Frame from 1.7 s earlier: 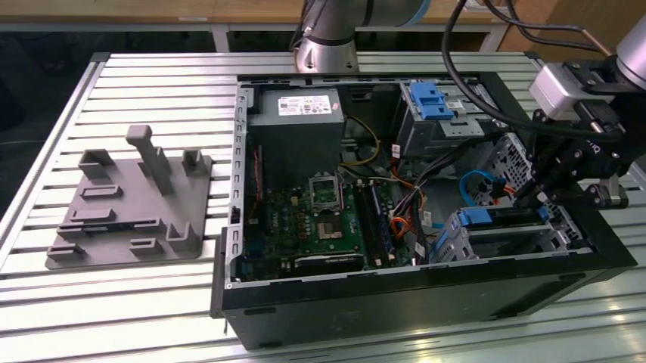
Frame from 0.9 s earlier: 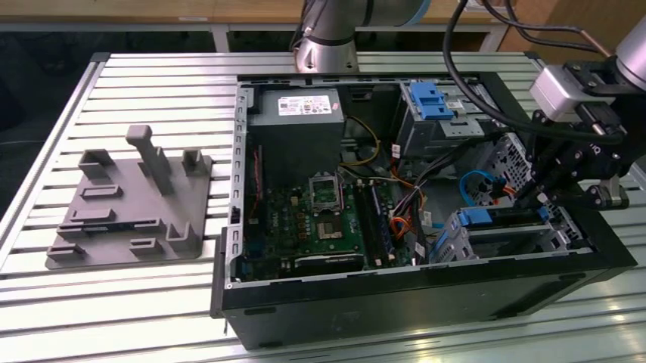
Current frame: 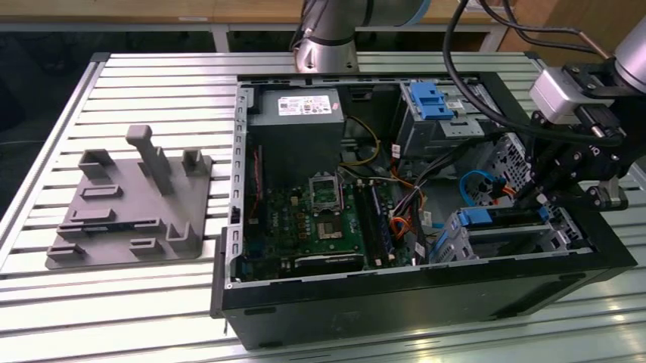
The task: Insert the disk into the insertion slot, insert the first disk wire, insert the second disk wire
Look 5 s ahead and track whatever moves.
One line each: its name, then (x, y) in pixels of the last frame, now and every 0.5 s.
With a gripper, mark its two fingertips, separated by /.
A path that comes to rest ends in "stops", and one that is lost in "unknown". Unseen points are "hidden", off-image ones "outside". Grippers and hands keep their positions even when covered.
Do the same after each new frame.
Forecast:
gripper: (523, 204)/(526, 209) (523, 205)/(525, 210) (522, 206)/(525, 210) (522, 206)/(524, 211) (521, 207)/(524, 212) (521, 208)/(523, 212) (520, 208)/(523, 213) (520, 209)/(522, 214) (519, 210)/(521, 214) (518, 203)/(526, 217) (521, 190)/(535, 215)

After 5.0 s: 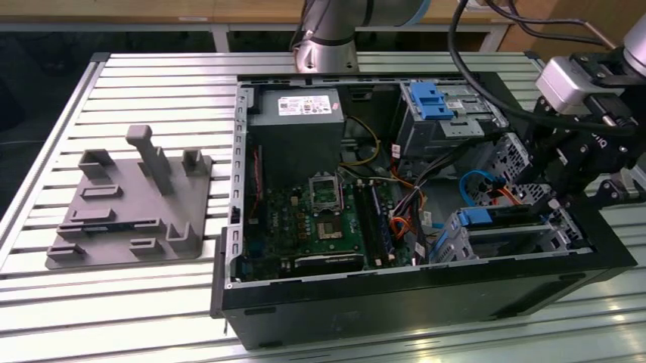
gripper: (521, 190)/(535, 215) (522, 186)/(538, 213) (522, 185)/(538, 213) (523, 185)/(539, 212) (523, 185)/(539, 212) (524, 177)/(541, 204) (521, 169)/(538, 194) (516, 169)/(533, 193) (508, 168)/(526, 191) (504, 170)/(522, 192) (503, 173)/(523, 195)

